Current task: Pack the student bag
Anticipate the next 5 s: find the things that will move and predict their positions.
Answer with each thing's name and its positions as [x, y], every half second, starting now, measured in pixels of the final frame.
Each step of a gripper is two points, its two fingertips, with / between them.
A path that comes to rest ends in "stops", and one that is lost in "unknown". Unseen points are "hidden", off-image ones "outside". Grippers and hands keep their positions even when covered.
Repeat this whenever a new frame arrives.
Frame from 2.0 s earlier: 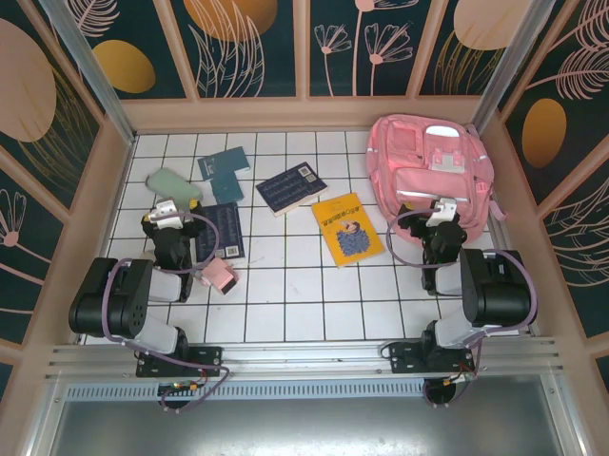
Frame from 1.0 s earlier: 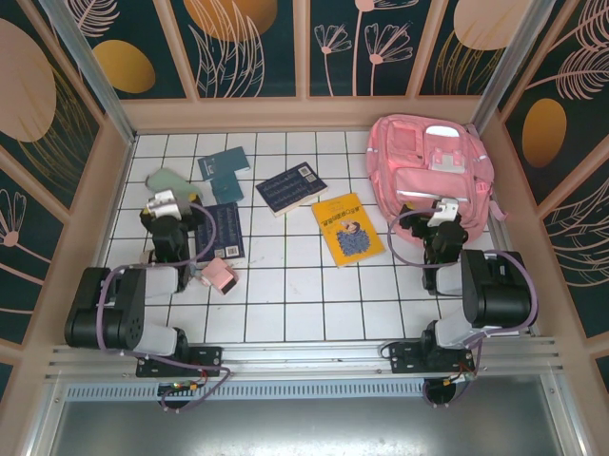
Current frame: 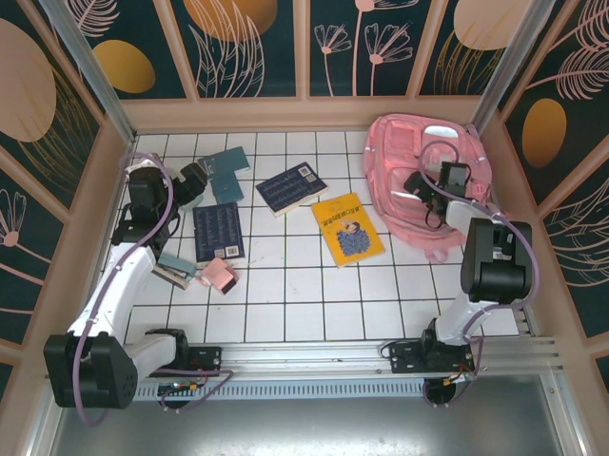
pink backpack: [427, 182] [392, 185] [375, 187] [362, 189] [332, 190] stops
yellow book: [347, 229] [303, 238] [276, 241] [265, 242] [244, 243] stops
thick navy book: [292, 188] [280, 185] [270, 181] [262, 179] [246, 173] stops
thin navy notebook: [219, 232] [219, 232] [218, 233] [207, 237] [187, 246] stops
small teal wallet: [226, 188] [226, 188] [224, 189] [217, 191] [204, 194] stops
blue and cream stapler: [168, 269] [168, 269] [168, 269] [164, 270] [155, 273] stops
robot's left gripper: [167, 188]/[195, 170] [169, 203]/[198, 187] [171, 202]/[200, 187] [172, 201]/[203, 189] [181, 208]/[208, 198] [245, 224]/[266, 219] [315, 243]/[332, 244] [340, 254]/[349, 255] [343, 257]/[351, 259] [349, 257]/[355, 258] [350, 256]/[351, 256]
robot's right gripper: [412, 183]/[436, 201] [344, 194]/[370, 207] [318, 203]/[347, 210] [295, 208]/[324, 211] [265, 202]/[295, 203] [325, 211]/[351, 219] [370, 238]/[384, 251] [364, 234]/[374, 246] [364, 237]/[372, 246] [364, 237]/[372, 247] [369, 240]/[369, 240]

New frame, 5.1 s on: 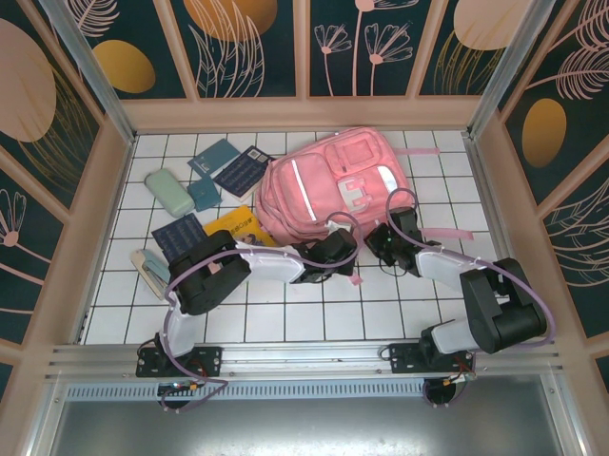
pink backpack: [335, 189] [338, 188] [345, 191] [345, 191] [345, 191] [348, 189] stops
robot's left gripper: [347, 256]/[348, 256] [322, 251]/[322, 251] [290, 248]/[290, 248] [311, 249]/[318, 251] [330, 247]/[338, 249] [332, 246]/[341, 248] [335, 245]/[338, 245] [340, 247]/[340, 247] [341, 245]/[341, 245] [326, 242]/[326, 242] [290, 233]/[290, 233]
robot's right gripper: [369, 240]/[369, 240] [373, 238]/[373, 239] [385, 236]/[385, 237] [386, 236]/[386, 237] [385, 236]/[386, 237] [386, 235]/[387, 236] [388, 235]/[388, 235] [387, 235]/[387, 235] [388, 234]/[389, 234] [385, 235]/[385, 235] [383, 233]/[383, 234]

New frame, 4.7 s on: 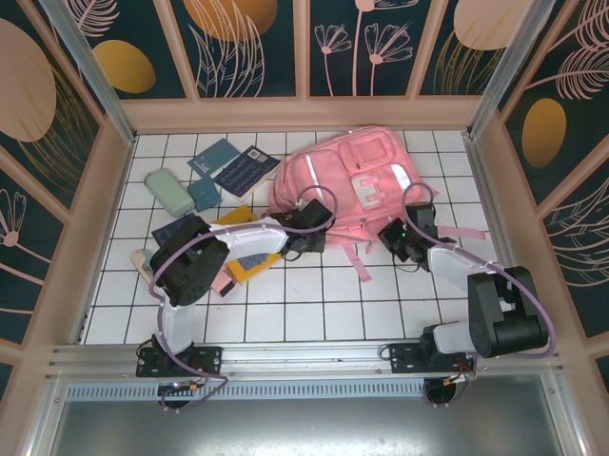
pink backpack: [347, 187] [352, 186] [359, 187] [366, 189] [366, 189] [373, 188] [377, 187] [359, 187] [354, 192] stops
robot's left gripper: [310, 240]/[310, 240] [294, 235]/[294, 235] [340, 249]/[340, 249] [349, 250]/[349, 251] [349, 251]/[349, 252] [340, 248]/[340, 248] [302, 227]/[302, 227] [315, 246]/[315, 246] [356, 261]/[356, 261] stops
robot's right gripper: [383, 235]/[384, 235] [390, 226]/[391, 226] [411, 192]/[423, 206] [373, 231]/[385, 245] [364, 230]/[371, 241] [374, 235]/[374, 235] [385, 232]/[385, 232] [393, 216]/[394, 216] [401, 194]/[413, 206] [373, 241]/[384, 254] [370, 244]/[380, 260]

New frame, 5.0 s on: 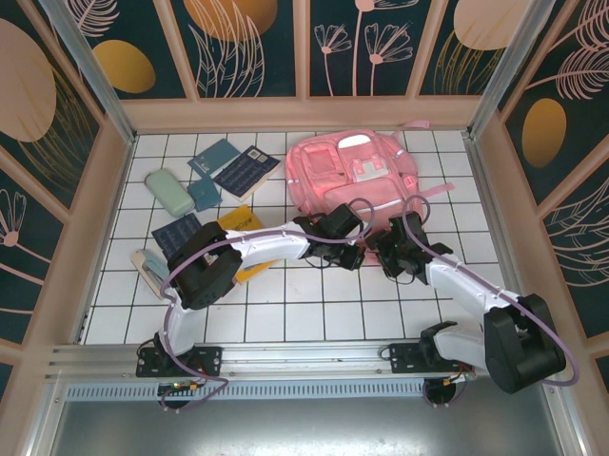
pink backpack: [354, 193] [358, 192] [362, 191] [366, 191] [368, 192] [368, 192] [370, 192] stops
robot's left gripper: [359, 262]/[359, 262] [347, 259]/[347, 259] [309, 225]/[309, 225] [306, 212]/[306, 212] [292, 207]/[302, 207] [293, 195]/[311, 196] [302, 194]/[314, 193] [308, 173]/[319, 172] [318, 164]/[331, 163] [278, 147]/[296, 145] [219, 217]/[226, 215]
robot's right gripper: [370, 244]/[380, 260] [382, 247]/[382, 248] [397, 246]/[397, 247] [397, 245]/[397, 245] [395, 237]/[404, 246] [400, 222]/[410, 231] [401, 220]/[413, 227] [356, 239]/[368, 244] [318, 229]/[331, 234] [308, 213]/[327, 217] [279, 208]/[299, 207]

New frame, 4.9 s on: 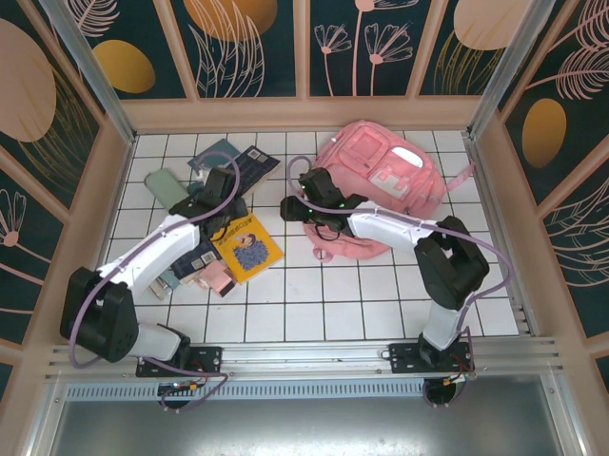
yellow book: [244, 243] [245, 242] [246, 240] [247, 240] [244, 241] [244, 241] [247, 239] [251, 234] [249, 225] [262, 210] [282, 182]
robot's left gripper: [227, 205]/[235, 202] [213, 247]/[215, 245] [222, 242]/[223, 242] [223, 239]/[224, 239] [228, 240]/[228, 240] [216, 247]/[217, 246] [222, 248]/[222, 248] [224, 247]/[224, 247] [228, 243]/[228, 243] [235, 232]/[242, 228] [247, 191]/[258, 178]
robot's right gripper: [287, 208]/[308, 209] [257, 221]/[276, 219] [258, 230]/[274, 228] [256, 227]/[267, 230] [242, 230]/[252, 232] [255, 224]/[269, 224] [261, 231]/[276, 231] [262, 225]/[274, 228] [248, 217]/[258, 219] [268, 211]/[272, 212] [293, 176]/[295, 178]

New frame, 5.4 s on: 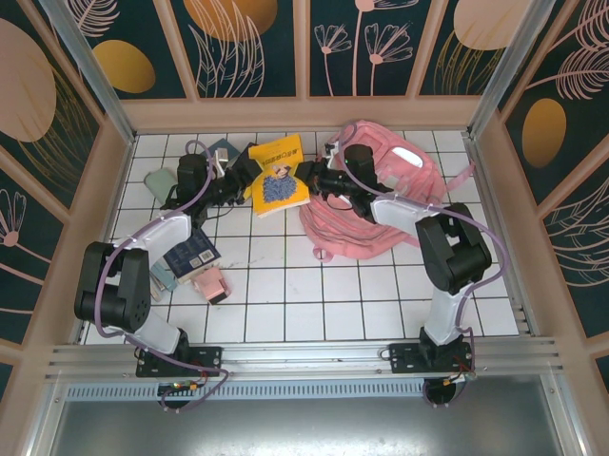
pink backpack: [373, 190] [373, 190] [373, 190] [373, 190] [373, 190] [373, 190] [373, 190] [373, 190] [369, 189] [354, 187] [348, 187]
yellow book: [279, 176] [274, 171] [271, 165] [268, 170] [265, 180] [265, 182] [265, 183] [265, 185] [264, 189] [262, 196] [276, 199]
robot's left gripper: [256, 183]/[264, 169] [252, 189]/[260, 175] [254, 175]/[254, 168] [251, 175]/[251, 173] [248, 183]/[248, 182] [246, 185]/[247, 183] [246, 186]/[247, 185] [248, 188]/[248, 186] [248, 192]/[248, 190] [242, 198]/[243, 197] [270, 200]/[271, 198]
robot's right gripper: [290, 172]/[291, 175] [285, 167]/[287, 169] [285, 165]/[286, 168] [288, 169]/[294, 178] [328, 195]/[343, 195] [338, 214]/[356, 209] [339, 214]/[354, 208] [337, 221]/[353, 215] [346, 217]/[346, 217] [329, 180]/[330, 180] [326, 166]/[326, 166]

